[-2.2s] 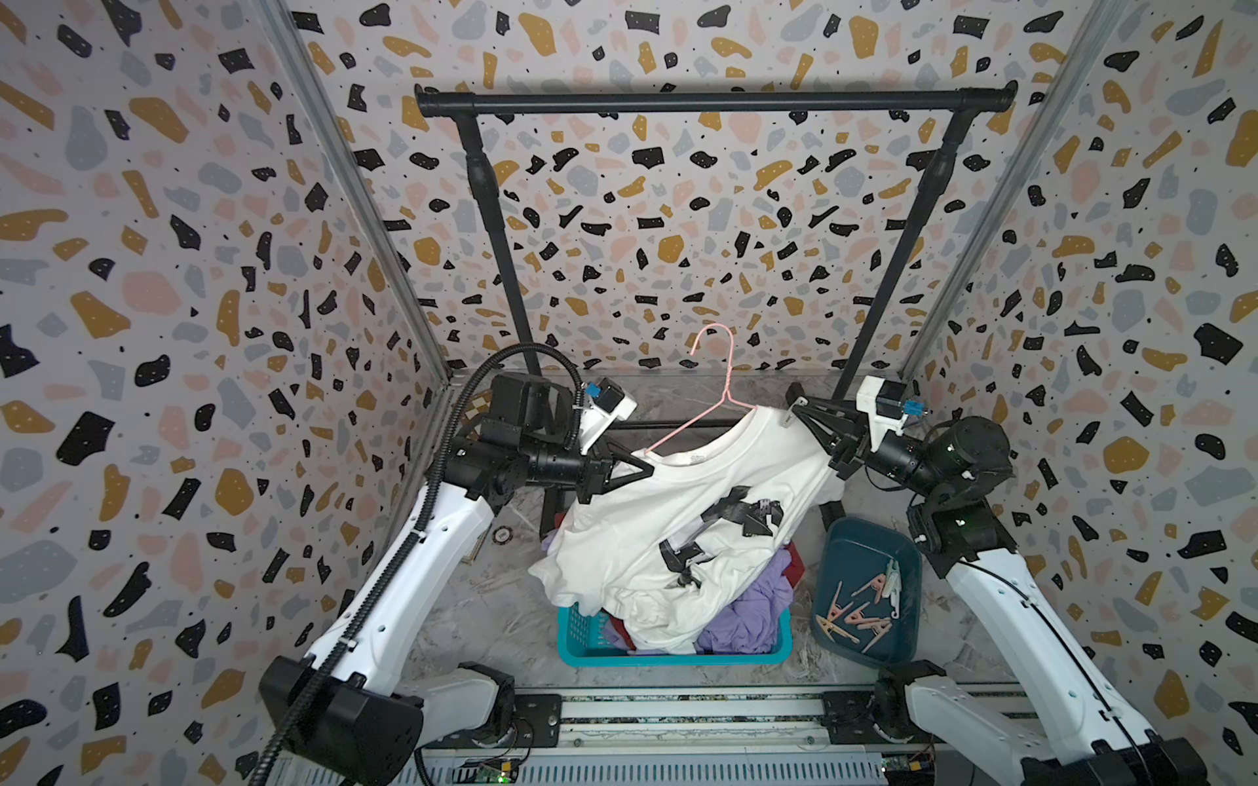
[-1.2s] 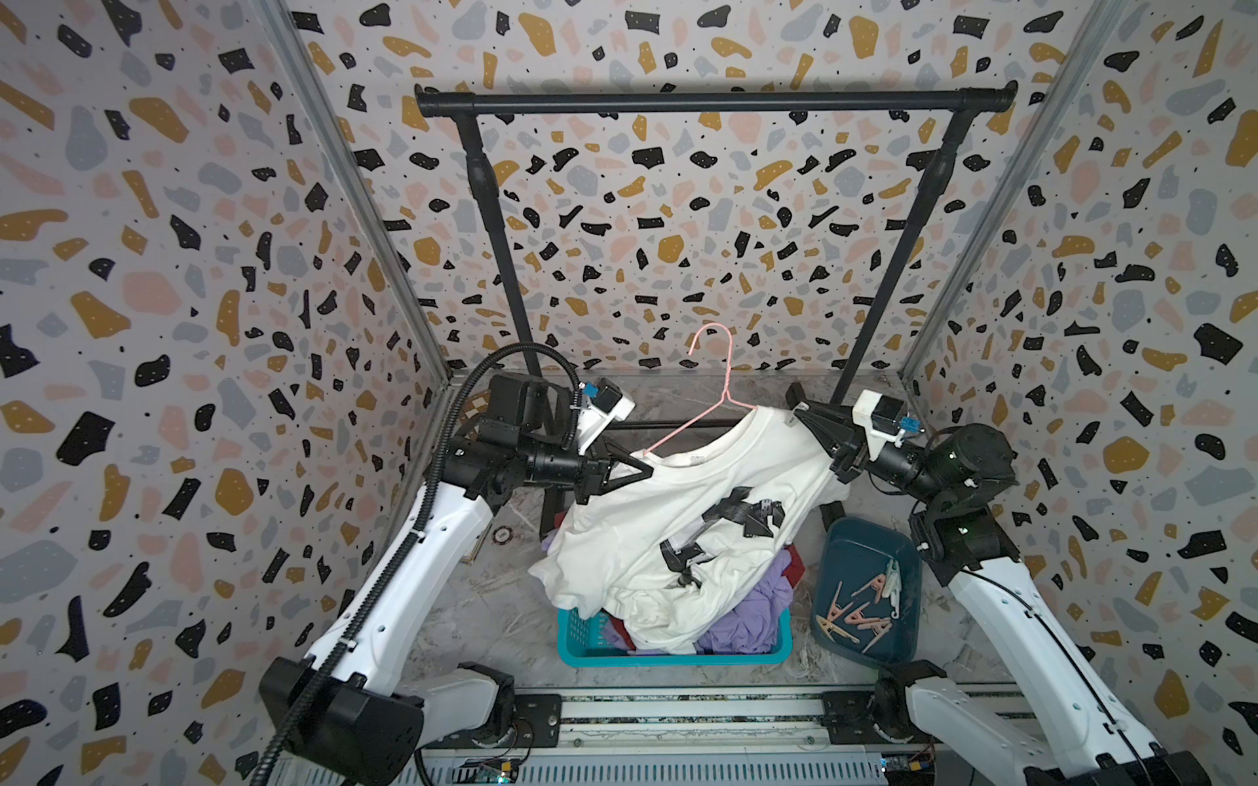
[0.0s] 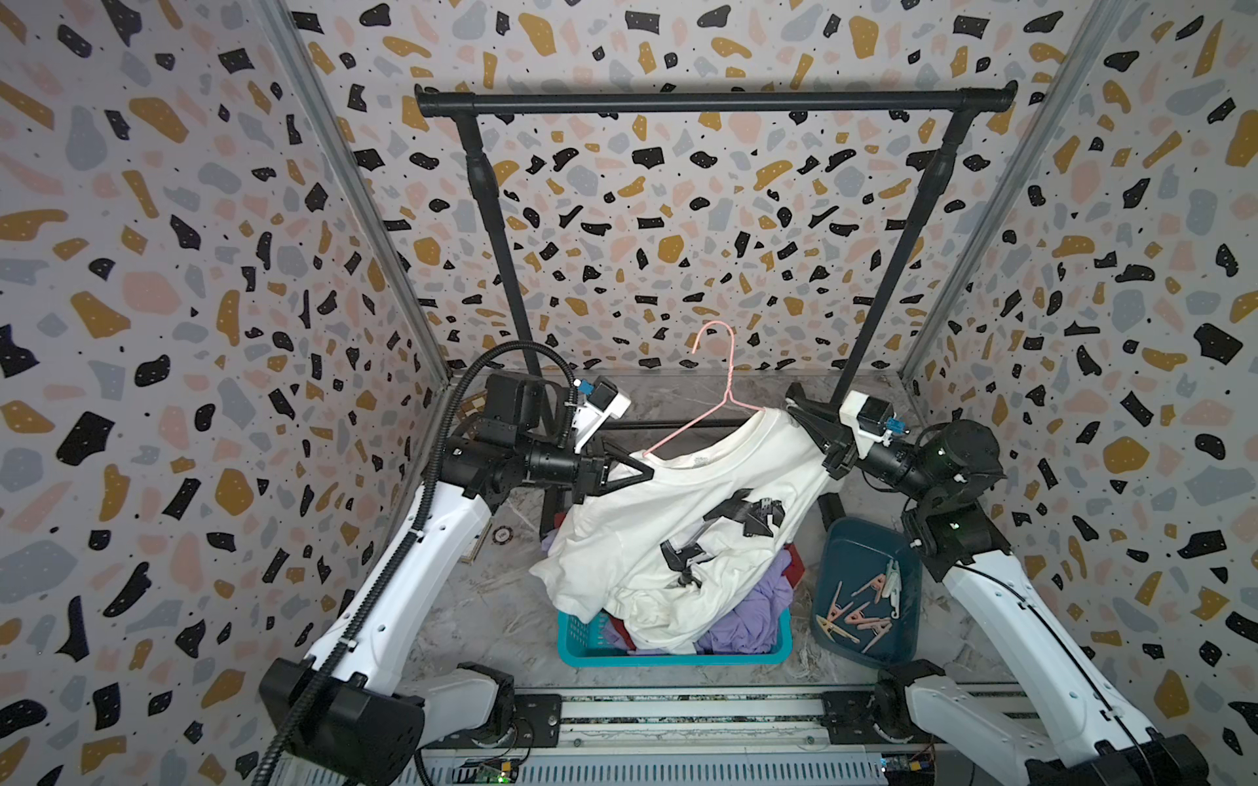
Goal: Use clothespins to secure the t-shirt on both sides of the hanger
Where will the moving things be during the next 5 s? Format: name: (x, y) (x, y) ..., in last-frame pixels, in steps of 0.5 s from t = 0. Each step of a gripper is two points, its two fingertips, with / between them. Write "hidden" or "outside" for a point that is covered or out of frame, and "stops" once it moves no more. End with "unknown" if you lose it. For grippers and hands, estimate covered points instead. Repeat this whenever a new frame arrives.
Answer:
robot's right gripper: (788, 408)/(791, 402) (786, 408)/(790, 401) (805, 408)/(809, 402) (798, 420)/(821, 389) (781, 436)/(817, 392) (773, 430)/(807, 393) (750, 411)/(784, 381) (780, 389)/(819, 372) (747, 402)/(778, 367) (717, 394)/(735, 363) (715, 380)/(720, 369)

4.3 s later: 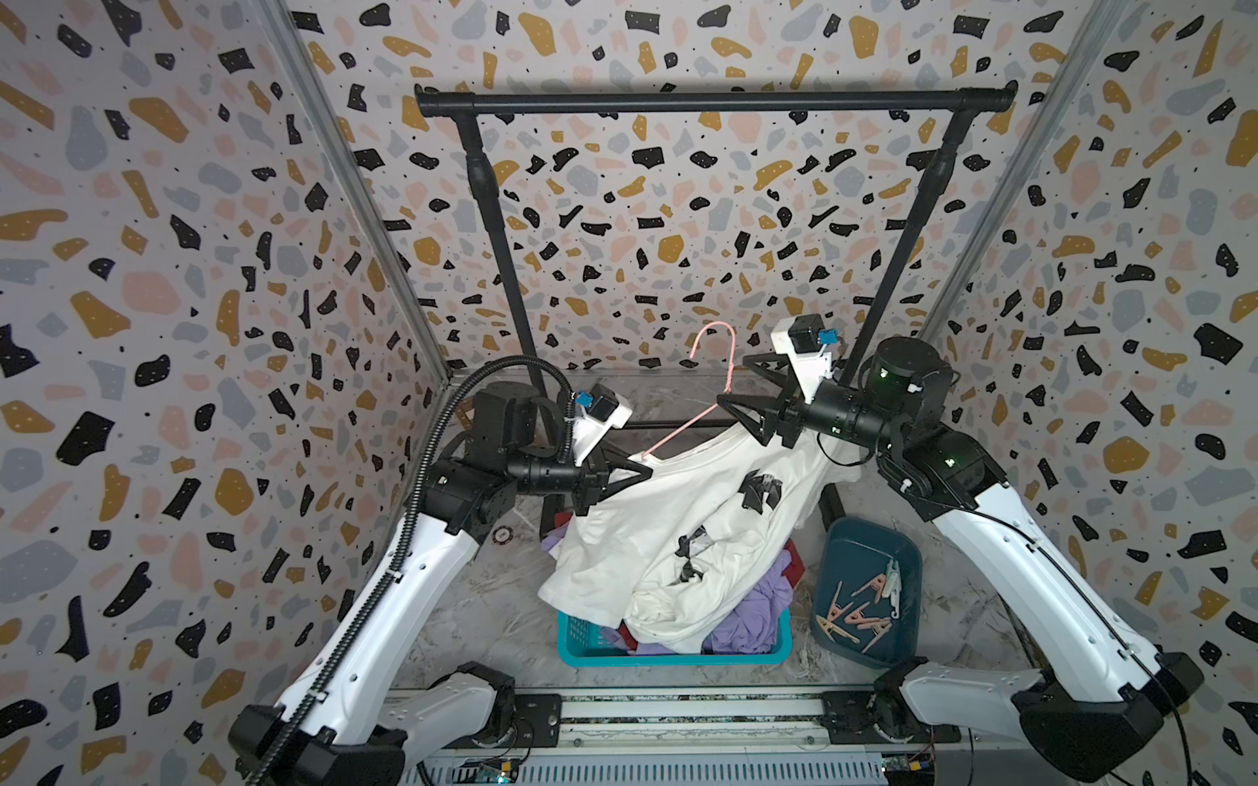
pink hanger: (723, 409) (723, 409) (731, 406) (739, 403) (747, 405) (749, 409) (749, 409) (739, 403) (721, 403) stops
robot's left gripper: (649, 470)/(650, 471) (649, 473)/(650, 474) (648, 468)/(651, 475) (635, 450)/(653, 486) (623, 438)/(642, 470) (630, 448)/(640, 467) (634, 456)/(637, 462) (635, 467)/(635, 468) (625, 469)/(625, 470) (626, 474)/(626, 475) (631, 478)/(632, 479)
robot's right gripper: (718, 398)/(741, 363) (715, 384)/(725, 364) (717, 374)/(718, 371) (733, 367)/(734, 365) (753, 370)/(754, 368) (759, 373)/(760, 371) (758, 373)/(758, 371) (752, 373)/(754, 363) (752, 386)/(774, 347) (815, 431)/(853, 436) (833, 524)/(862, 539)

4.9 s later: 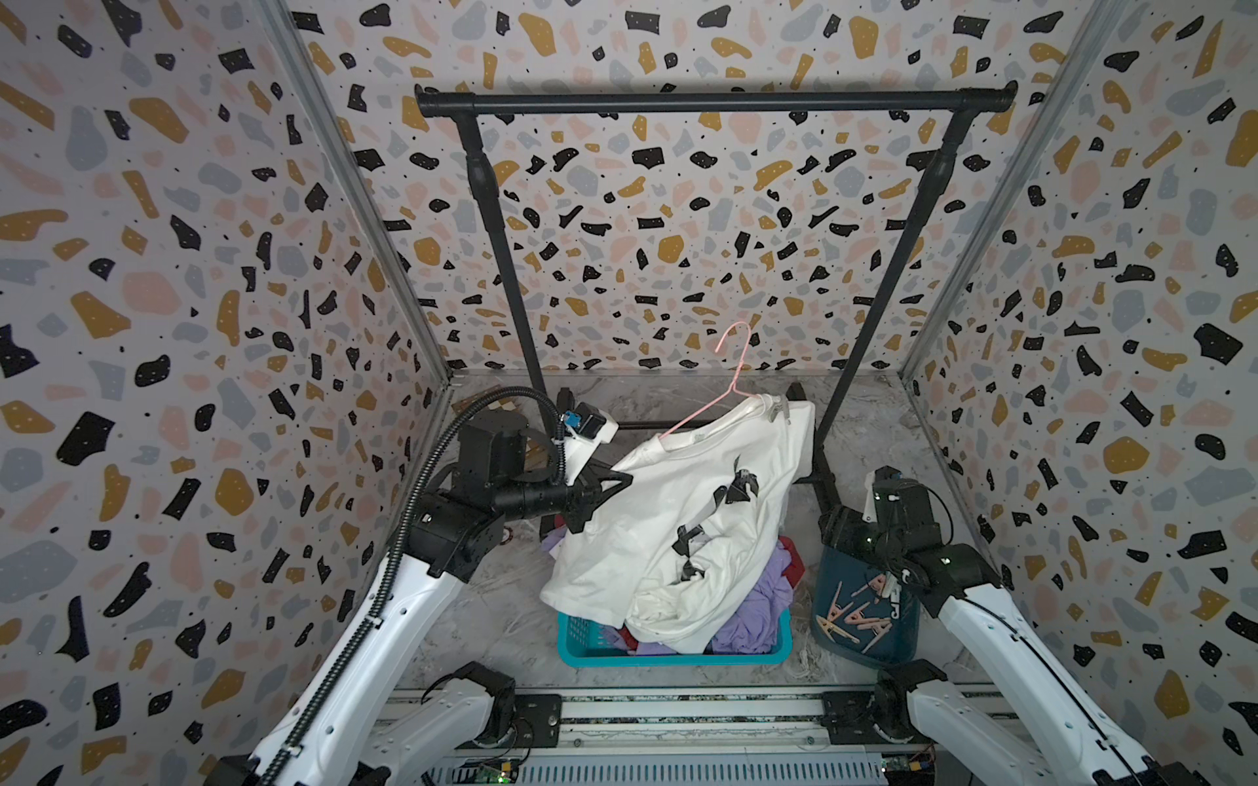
pink clothespin: (835, 603) (835, 603) (835, 603) (835, 607) (835, 609) (838, 600) (841, 588) (845, 574) stops
robot's right gripper: (823, 520)/(854, 533) (848, 554)/(869, 574) (834, 574)/(851, 590) (827, 587)/(842, 600) (830, 590)/(842, 599) (835, 590)/(836, 591) (843, 555)/(845, 556) (848, 545)/(850, 546) (837, 539)/(858, 549) (836, 541)/(865, 558) (835, 549)/(860, 564)

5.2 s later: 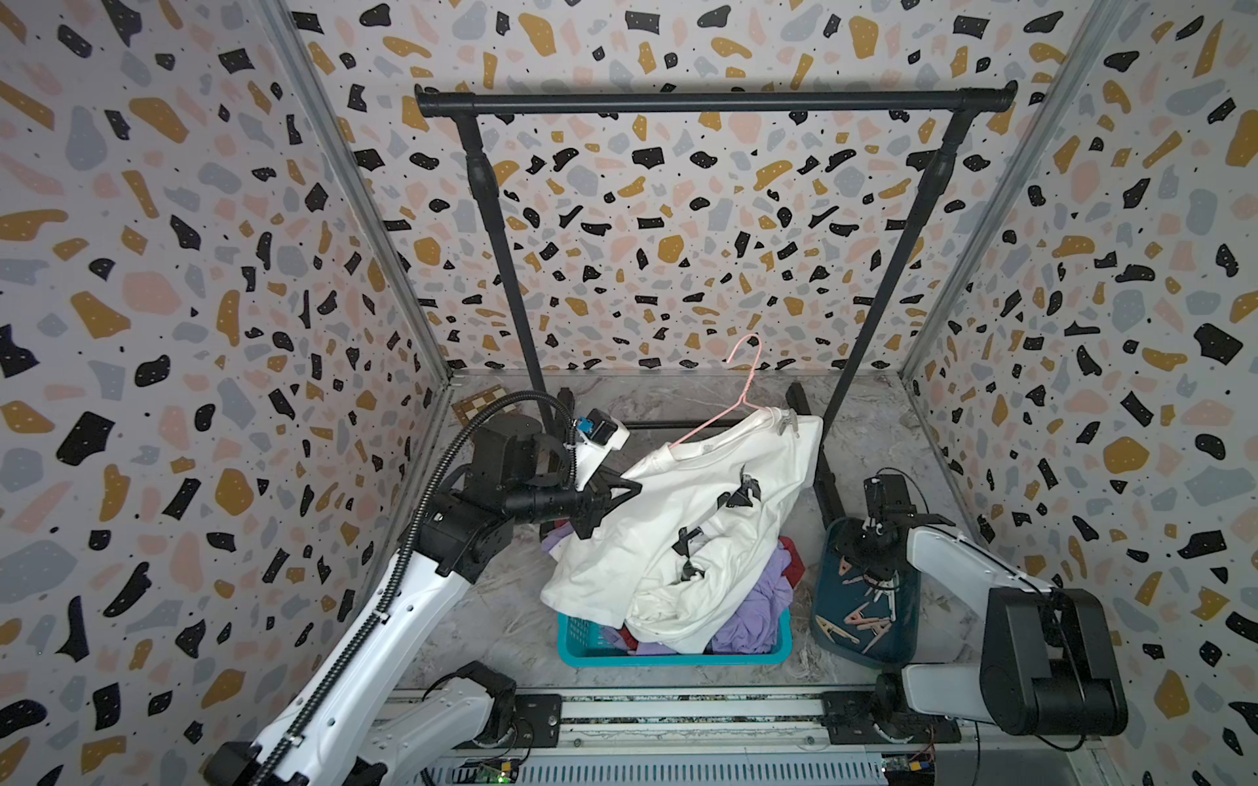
pink hanger: (729, 417) (729, 417) (729, 417) (730, 419) (731, 422) (734, 427) (740, 436) stops
pink clothespin: (845, 570) (845, 568) (846, 562) (849, 525) (808, 446) (743, 446) (687, 455) (665, 465) (659, 468) stops
robot's right gripper: (837, 550)/(859, 564) (842, 549)/(854, 557) (846, 550)/(851, 553) (861, 495)/(866, 497) (813, 434)/(819, 433) (738, 442)/(742, 437) (680, 448)/(683, 441) (661, 466)/(662, 459) (649, 478)/(649, 471) (645, 505)/(652, 439) (700, 482)/(724, 412)

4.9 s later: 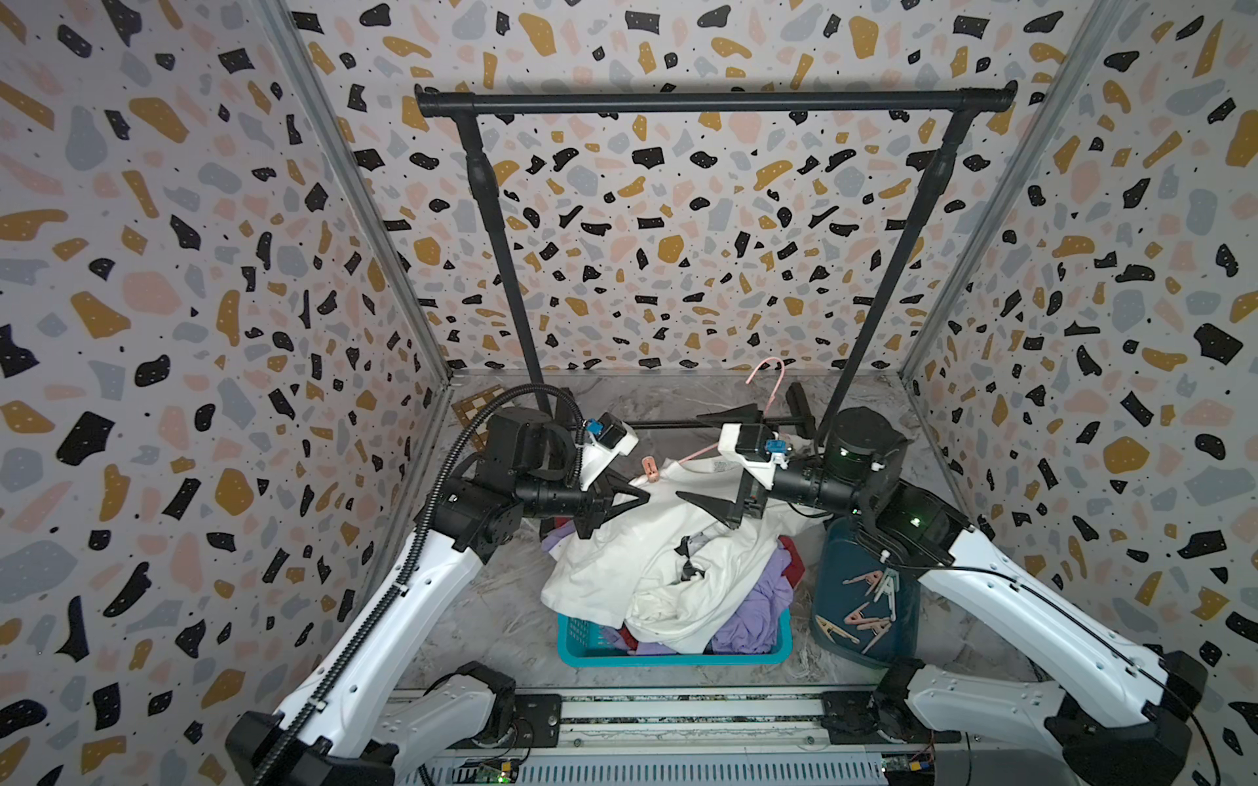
white t-shirt: (688, 540) (690, 538) (691, 535) (692, 533) (697, 530) (695, 519) (690, 512) (687, 515) (686, 529) (680, 537) (680, 538)
pink hanger: (743, 438) (745, 432) (746, 427) (747, 424) (743, 419) (739, 400) (741, 387) (735, 388) (718, 401) (695, 411) (690, 412)
pink clothespin: (651, 468) (647, 465) (642, 463) (641, 462) (630, 449) (620, 413) (629, 379) (632, 372) (626, 394) hidden hidden
robot's left gripper: (647, 495)/(647, 496) (644, 490)/(644, 491) (643, 491)/(643, 492) (643, 489)/(643, 490) (639, 485)/(639, 486) (616, 446)/(645, 480) (587, 419)/(628, 432) (591, 428)/(628, 434) (644, 404)/(664, 395) (677, 401)/(701, 401) (679, 394)/(702, 407)
robot's right gripper: (679, 490)/(699, 420) (765, 453)/(801, 397) (766, 429)/(782, 392) (758, 425)/(762, 409) (752, 418)/(753, 416) (745, 400)/(746, 398) (743, 386)/(745, 384) (756, 380)/(758, 379) (724, 405)/(725, 403) (694, 413)/(696, 412) (690, 415)/(692, 413)

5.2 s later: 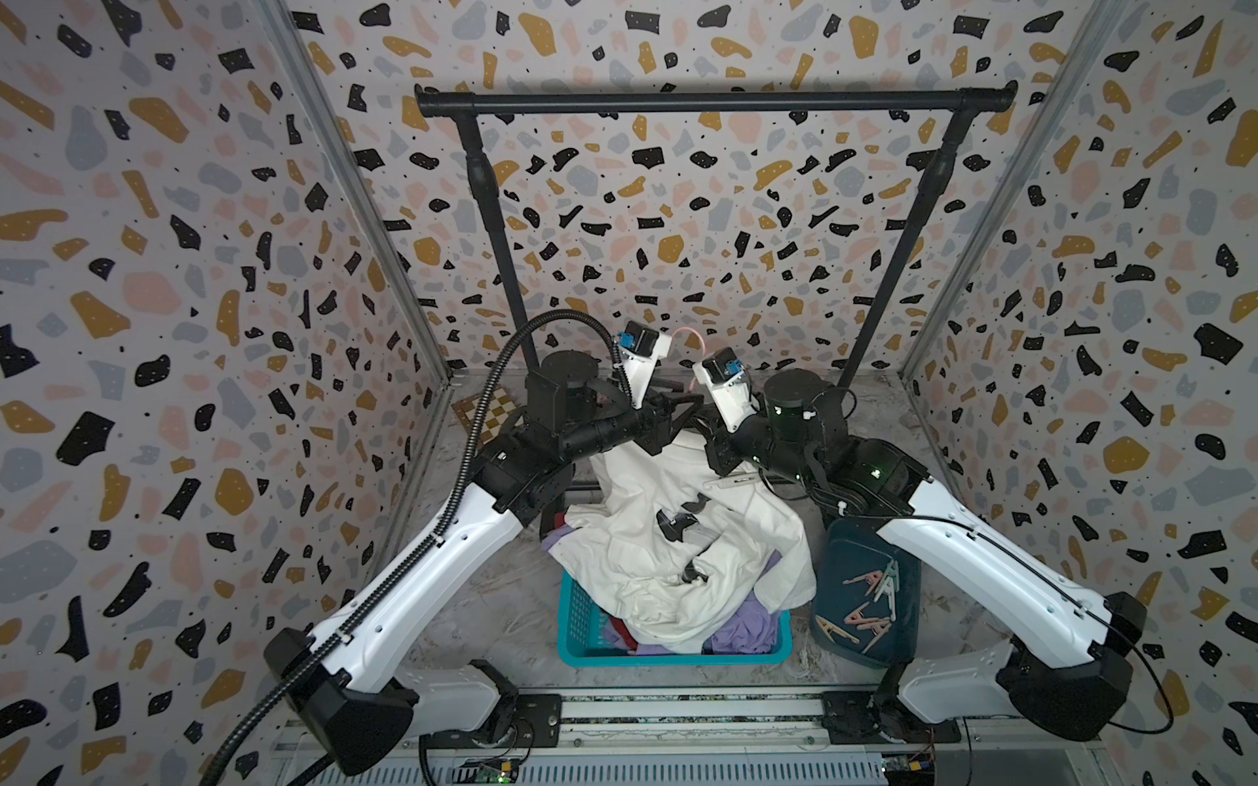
white t-shirt: (680, 538) (682, 538) (682, 536) (675, 534) (671, 526) (668, 525) (668, 525) (666, 524) (668, 521) (681, 501) (712, 431)
pink hanger: (688, 413) (678, 419) (674, 423) (670, 426) (661, 424) (656, 422) (653, 421) (650, 417) (651, 409) (678, 371) (754, 263)
grey clothespin: hidden hidden hidden (741, 463) (730, 466) (724, 468) (720, 467) (717, 465) (716, 456) (737, 417) (797, 333)
robot's left gripper: (686, 389)/(703, 400) (697, 391)/(700, 393) (696, 393)/(697, 393) (694, 404)/(695, 405) (687, 400)/(688, 401) (681, 399)/(681, 399) (677, 396)/(677, 397) (674, 394)/(675, 395) (670, 383)/(671, 385) (636, 341)/(674, 378) (591, 357)/(641, 379)
robot's right gripper: (687, 414)/(689, 413) (680, 422)/(681, 420) (667, 433)/(701, 401) (777, 419)/(821, 388) (758, 476)/(784, 441) (736, 493)/(748, 464) (727, 492)/(733, 476) (730, 487)/(737, 473) (731, 480)/(732, 479) (745, 445)/(746, 443) (809, 343)/(811, 342)

